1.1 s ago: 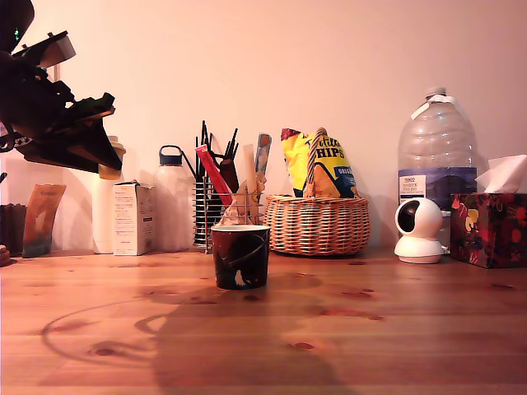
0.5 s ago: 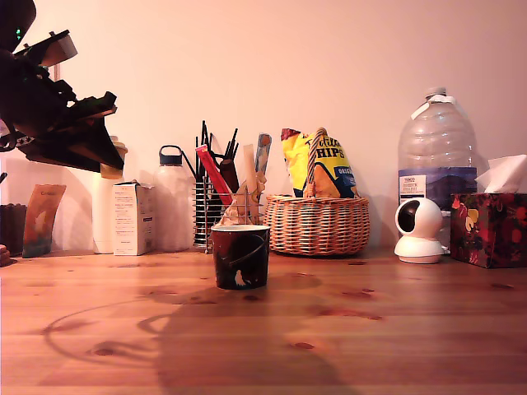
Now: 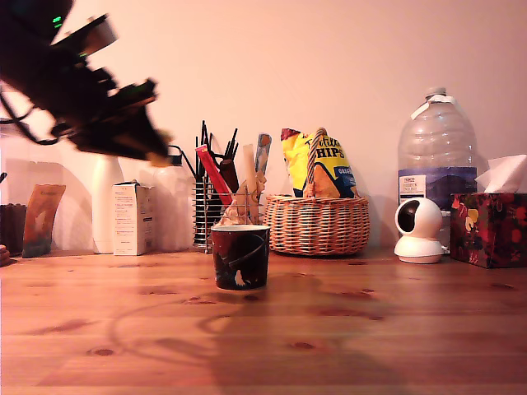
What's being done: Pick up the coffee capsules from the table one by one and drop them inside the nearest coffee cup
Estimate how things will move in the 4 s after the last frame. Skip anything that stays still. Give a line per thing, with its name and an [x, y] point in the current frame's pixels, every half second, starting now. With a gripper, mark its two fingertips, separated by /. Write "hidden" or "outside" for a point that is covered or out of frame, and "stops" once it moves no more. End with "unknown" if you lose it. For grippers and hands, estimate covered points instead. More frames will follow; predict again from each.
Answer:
yellow coffee capsule: [161, 148] [195, 144] [213, 145] [228, 162] [236, 195] [235, 199] [235, 201] hidden hidden
gripper: [157, 158]/[170, 154] [194, 154]/[208, 149] [208, 154]/[221, 149] [227, 203]/[241, 200] [232, 203]/[246, 201] [230, 207]/[244, 205] [227, 206]/[249, 204] [219, 209]/[250, 206] [219, 169]/[224, 168]

